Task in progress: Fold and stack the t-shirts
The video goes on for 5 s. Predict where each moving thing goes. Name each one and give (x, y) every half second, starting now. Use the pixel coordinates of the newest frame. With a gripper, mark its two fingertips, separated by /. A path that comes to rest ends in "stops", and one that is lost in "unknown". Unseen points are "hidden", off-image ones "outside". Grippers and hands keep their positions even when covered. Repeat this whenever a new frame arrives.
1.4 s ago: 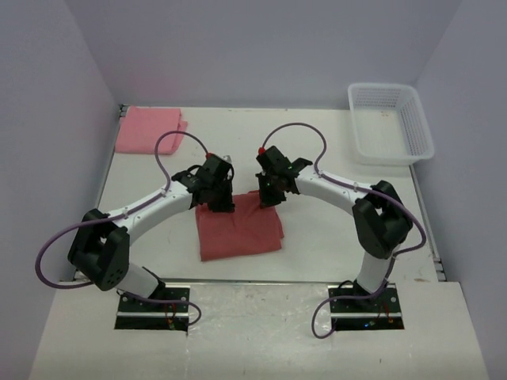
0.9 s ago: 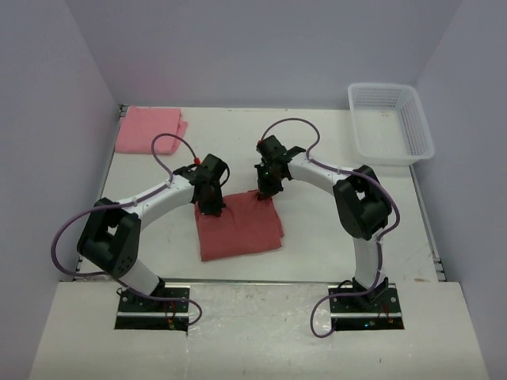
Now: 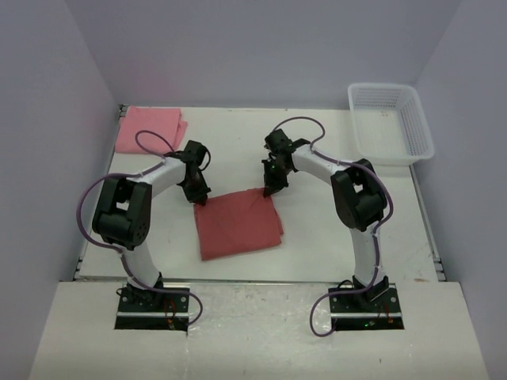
dark red folded t-shirt: (238, 223) (237, 221) (235, 219) (234, 217) (234, 217) (234, 217) (234, 217) (236, 216) (252, 213) (232, 179) (216, 162)
robot's left gripper: (204, 204)/(204, 204) (205, 204)/(205, 204) (204, 203)/(204, 203) (197, 186)/(197, 186) (172, 164)/(197, 154) (184, 217)/(202, 209) (188, 229)/(207, 220) (207, 233)/(221, 220) (227, 229)/(227, 228) (212, 184)/(212, 184) (199, 159)/(199, 159)
robot's right gripper: (265, 195)/(265, 195) (264, 197)/(264, 197) (271, 195)/(271, 195) (292, 186)/(292, 186) (292, 181)/(292, 181) (302, 192)/(302, 192) (303, 198)/(303, 198) (303, 197)/(303, 197) (303, 196)/(303, 196) (302, 199)/(302, 199) (294, 205)/(294, 205)

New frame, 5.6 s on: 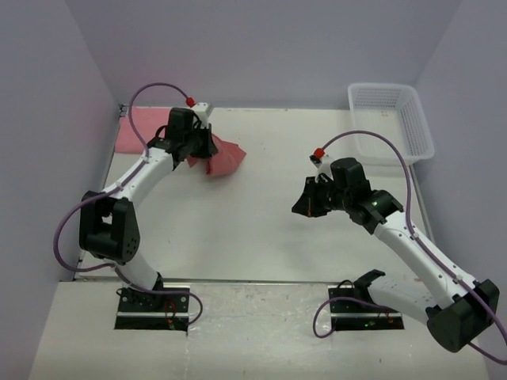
dark red folded t-shirt: (217, 154) (273, 200) (262, 211) (256, 210) (256, 210) (256, 210) (257, 210) (261, 210) (266, 211) (267, 211) (260, 205)
robot's left gripper: (218, 151)/(218, 151) (254, 194)/(254, 194) (235, 220)/(235, 220) (220, 210)/(231, 210) (206, 201)/(231, 200) (203, 214)/(227, 211) (213, 216)/(235, 212) (228, 203)/(246, 198) (244, 202)/(256, 197) (248, 204)/(249, 204) (241, 199)/(241, 199)
robot's right gripper: (292, 209)/(292, 209) (298, 198)/(298, 198) (290, 198)/(290, 198) (277, 203)/(277, 203) (249, 200)/(249, 200) (243, 201)/(243, 201) (243, 197)/(243, 197) (245, 197)/(245, 197) (256, 176)/(256, 176) (265, 190)/(265, 190) (277, 183)/(277, 183)

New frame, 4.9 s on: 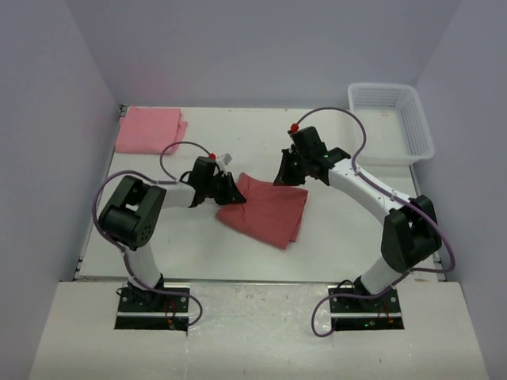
dark red folded t-shirt: (264, 210) (238, 177) (216, 150) (196, 126) (180, 121) (175, 117) (172, 114) (169, 109) (166, 106) (150, 122) (144, 129)
robot's left gripper: (244, 201)/(245, 201) (222, 163)/(222, 164) (200, 137)/(200, 137) (182, 105)/(183, 105) (167, 102)/(167, 102) (155, 100)/(156, 100) (156, 98)/(157, 98) (156, 92)/(156, 92) (153, 89)/(154, 89) (135, 115)/(136, 115) (120, 102)/(147, 104)
robot's right gripper: (274, 183)/(274, 183) (287, 193)/(287, 193) (291, 204)/(291, 204) (291, 210)/(291, 210) (293, 212)/(293, 212) (294, 212)/(294, 212) (293, 214)/(293, 214) (293, 215)/(293, 215) (293, 215)/(293, 215) (294, 216)/(294, 216) (289, 222)/(289, 222)

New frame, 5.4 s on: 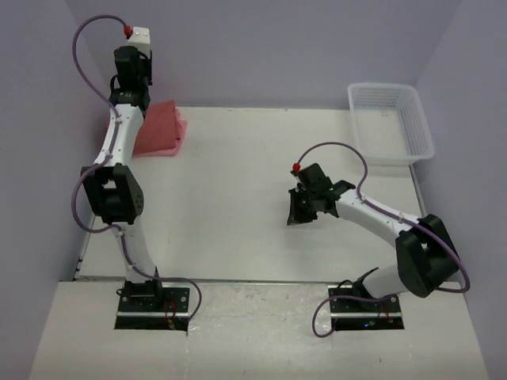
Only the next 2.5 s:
robot's left gripper: (132, 67)/(142, 67) (140, 114)/(140, 114) (125, 135)/(125, 135) (115, 135)/(115, 135) (131, 87)/(133, 87) (125, 79)/(154, 72)
robot's right gripper: (288, 223)/(288, 223) (291, 219)/(291, 219) (292, 219)/(292, 219) (292, 222)/(292, 222) (294, 220)/(294, 220) (291, 199)/(295, 199)

